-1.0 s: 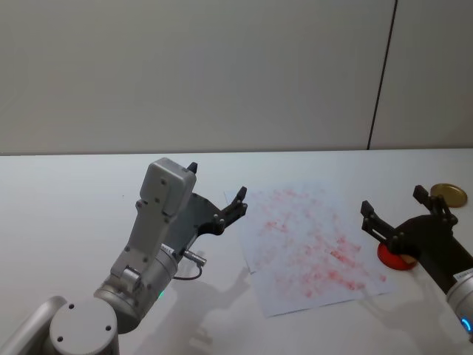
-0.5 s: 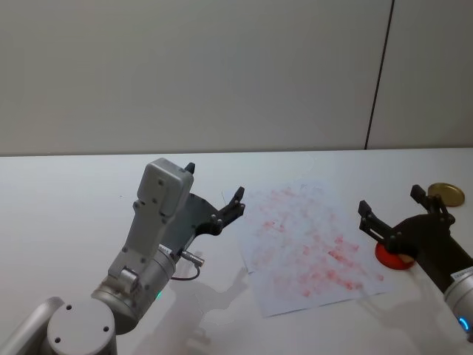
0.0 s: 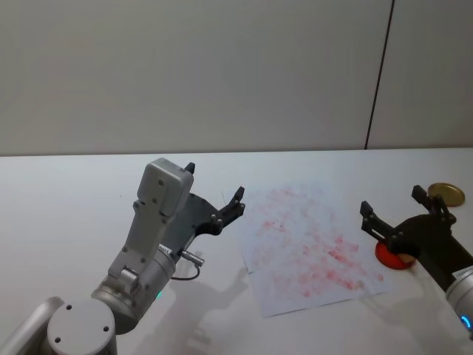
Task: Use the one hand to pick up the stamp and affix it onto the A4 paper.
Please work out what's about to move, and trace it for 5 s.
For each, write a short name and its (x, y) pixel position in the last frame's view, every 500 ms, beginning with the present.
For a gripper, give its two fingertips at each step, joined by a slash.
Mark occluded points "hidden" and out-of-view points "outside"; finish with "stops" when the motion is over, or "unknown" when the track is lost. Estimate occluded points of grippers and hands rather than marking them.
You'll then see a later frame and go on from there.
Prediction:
wooden block stamp: (406, 247) (406, 247) (406, 247) (406, 247) (406, 247) (406, 247) (406, 247) (404, 246) (402, 243) (375, 246) (348, 249)
robot's right gripper: (359, 216)/(406, 200) (373, 227)/(417, 211) (377, 260)/(420, 245) (380, 272)/(424, 257) (382, 269)/(426, 255) (378, 269)/(421, 255) (378, 263)/(420, 250) (385, 255)/(412, 247) (393, 247)/(403, 244) (367, 231)/(377, 227) (331, 242)/(340, 238)

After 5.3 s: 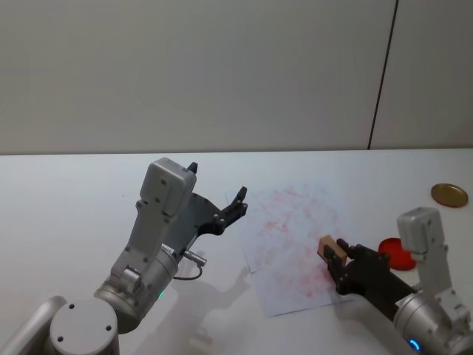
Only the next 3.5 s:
wooden block stamp: (332, 251) (330, 266) (329, 268) (334, 255) (355, 232) (383, 230) (400, 238) (406, 245)
robot's right gripper: (323, 257)/(331, 253) (322, 272)/(330, 267) (321, 275)/(329, 271) (322, 266)/(330, 262) (346, 234)/(355, 230) (376, 237)/(385, 233) (392, 244)/(401, 241) (393, 248)/(403, 244)

